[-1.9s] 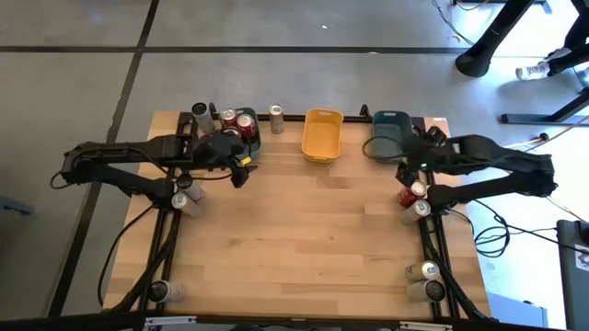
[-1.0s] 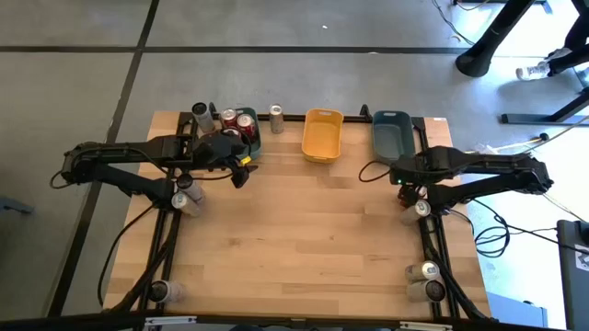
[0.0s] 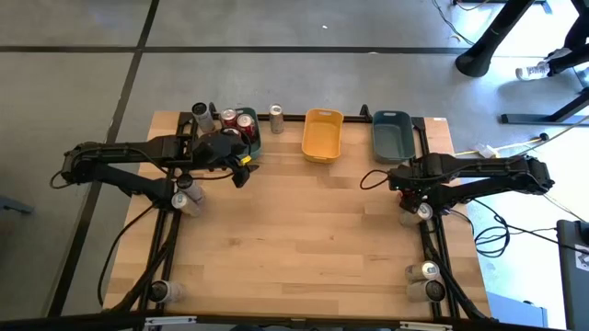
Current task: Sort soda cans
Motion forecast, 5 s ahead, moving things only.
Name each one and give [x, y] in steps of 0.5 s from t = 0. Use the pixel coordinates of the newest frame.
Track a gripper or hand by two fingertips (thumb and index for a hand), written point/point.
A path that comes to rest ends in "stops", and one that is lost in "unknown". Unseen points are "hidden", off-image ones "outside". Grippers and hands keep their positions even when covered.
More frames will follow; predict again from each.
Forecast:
red soda can: [411, 194] [392, 192] [347, 188] [334, 188] [321, 189] [307, 189] [304, 190] [299, 191] [297, 185] [291, 173] [272, 152]
robot's left gripper: [247, 147]/[259, 166] [248, 147]/[259, 166] [261, 159]/[271, 178] [275, 176]/[283, 191] [286, 183]/[290, 193] [285, 185]/[288, 192] [284, 182]/[286, 189] [282, 187]/[284, 193] [281, 188]/[284, 195] [260, 172]/[263, 178] [248, 150]/[252, 156]
robot's right gripper: [411, 197]/[420, 181] [392, 193]/[400, 179] [353, 190]/[358, 176] [325, 191]/[328, 175] [315, 191]/[317, 175] [315, 192]/[317, 176] [310, 193]/[311, 177] [307, 192]/[308, 176] [297, 188]/[298, 172] [296, 172]/[301, 156] [272, 152]/[279, 136]

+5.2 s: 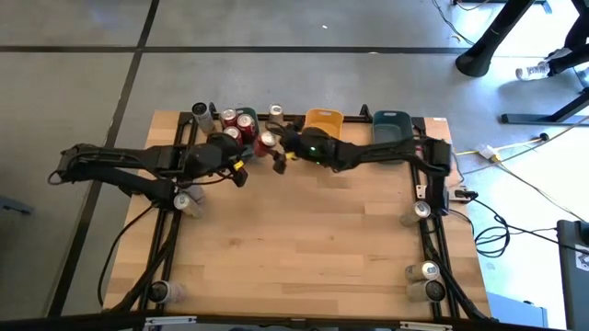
red soda can: [264, 144] [251, 133] [253, 137] [255, 141] stops
robot's left gripper: [248, 148]/[252, 154] [247, 147]/[252, 153] [247, 147]/[252, 153] [247, 147]/[252, 153] [247, 148]/[252, 153] [247, 148]/[252, 153] [248, 147]/[252, 153] [242, 133]/[253, 145] [242, 111]/[255, 126] [255, 105]/[270, 118] [232, 113]/[246, 127]
robot's right gripper: [262, 143]/[269, 128] [249, 132]/[257, 118] [251, 138]/[258, 124] [252, 143]/[260, 129] [249, 142]/[259, 125] [260, 132]/[269, 113] [312, 148]/[318, 126] [332, 190]/[334, 167] [333, 190]/[336, 167] [334, 189]/[337, 166] [321, 175]/[328, 154]

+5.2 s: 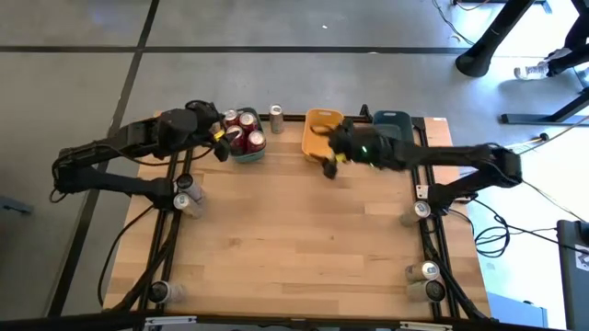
slim silver can: [276, 119] [276, 119] [276, 119] [276, 119] [276, 119] [277, 119] [289, 112] [310, 100] [323, 106] [329, 112] [332, 117]
human hand: outside [316, 317]/[322, 302] [298, 297]/[306, 281] [294, 294]/[302, 279] [293, 294]/[300, 279] [293, 294]/[300, 281] [311, 297]/[318, 286] [340, 304]/[349, 294] [359, 304]/[365, 294] [365, 305]/[372, 295] [367, 309]/[375, 299]
robot's right gripper: [309, 152]/[318, 132] [286, 118]/[294, 101] [276, 114]/[283, 98] [272, 116]/[279, 100] [271, 118]/[277, 102] [272, 114]/[276, 104] [279, 102]/[284, 91] [304, 92]/[309, 81] [320, 100]/[326, 90] [324, 105]/[331, 96] [328, 110]/[335, 102]

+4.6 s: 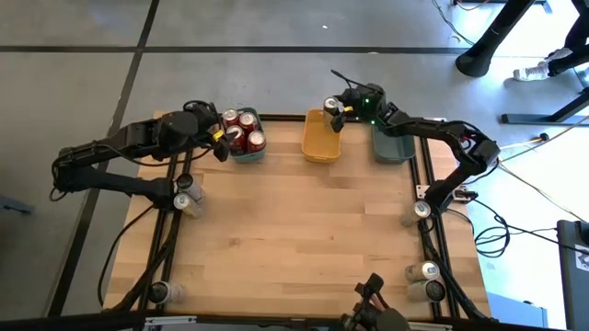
robot's left gripper: [223, 118]/[238, 132] [226, 120]/[241, 133] [230, 121]/[244, 135] [230, 121]/[244, 135] [230, 121]/[244, 135] [230, 121]/[244, 135] [230, 121]/[244, 136] [230, 121]/[244, 136] [230, 122]/[244, 137] [231, 127]/[245, 142] [231, 127]/[244, 142]
robot's right gripper: [326, 106]/[333, 97] [329, 111]/[336, 103] [326, 113]/[334, 105] [325, 116]/[335, 106] [330, 111]/[343, 98] [349, 136]/[359, 119] [378, 181]/[384, 163] [405, 198]/[413, 179] [409, 208]/[412, 188] [415, 217]/[417, 197] [421, 221]/[424, 200]

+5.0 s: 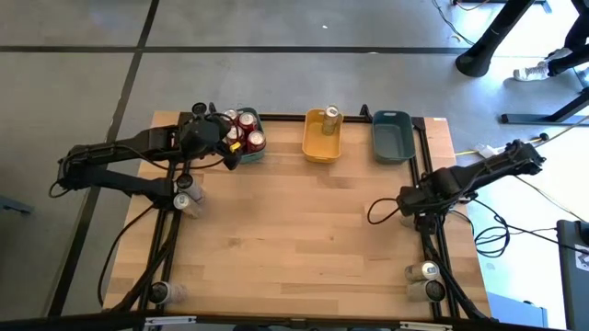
slim silver can: [415, 213] [415, 213] [414, 213] [392, 205] [357, 198] [341, 194] [330, 190] [319, 187] stops
robot's left gripper: [231, 127]/[244, 142] [231, 127]/[245, 142] [231, 127]/[245, 142] [231, 127]/[244, 142] [245, 129]/[256, 145] [265, 147]/[272, 166] [292, 168]/[296, 188] [299, 175]/[303, 194] [300, 174]/[302, 187] [302, 186]/[302, 186] [306, 186]/[306, 186]
robot's right gripper: [421, 221]/[424, 200] [417, 218]/[420, 201] [418, 216]/[420, 203] [399, 210]/[402, 196] [366, 203]/[369, 189] [342, 198]/[345, 184] [333, 194]/[336, 179] [329, 193]/[332, 179] [329, 193]/[333, 179] [326, 192]/[329, 178] [317, 190]/[321, 175]

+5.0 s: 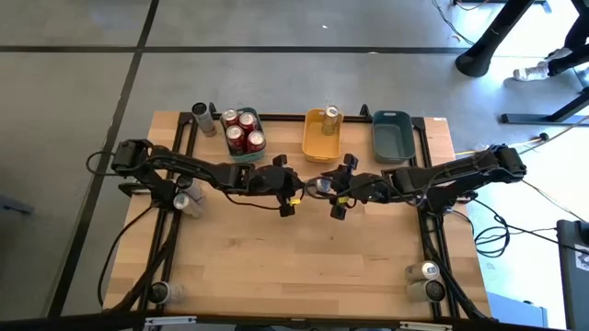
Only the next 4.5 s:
slim silver can: [319, 187] [318, 184] [329, 153] [329, 147] [329, 141] [330, 136] stops
robot's left gripper: [306, 186]/[306, 186] [303, 187]/[303, 187] [295, 183]/[295, 183] [294, 184]/[294, 184] [294, 184]/[294, 184] [294, 184]/[294, 184] [294, 184]/[294, 184] [295, 184]/[295, 184] [287, 170]/[289, 183] [240, 169]/[249, 187]
robot's right gripper: [317, 190]/[321, 175] [315, 183]/[319, 169] [324, 150]/[332, 138] [328, 130]/[336, 119] [326, 129]/[334, 120] [324, 131]/[333, 122] [323, 130]/[336, 118] [331, 128]/[343, 114] [328, 143]/[338, 126] [331, 145]/[341, 128]

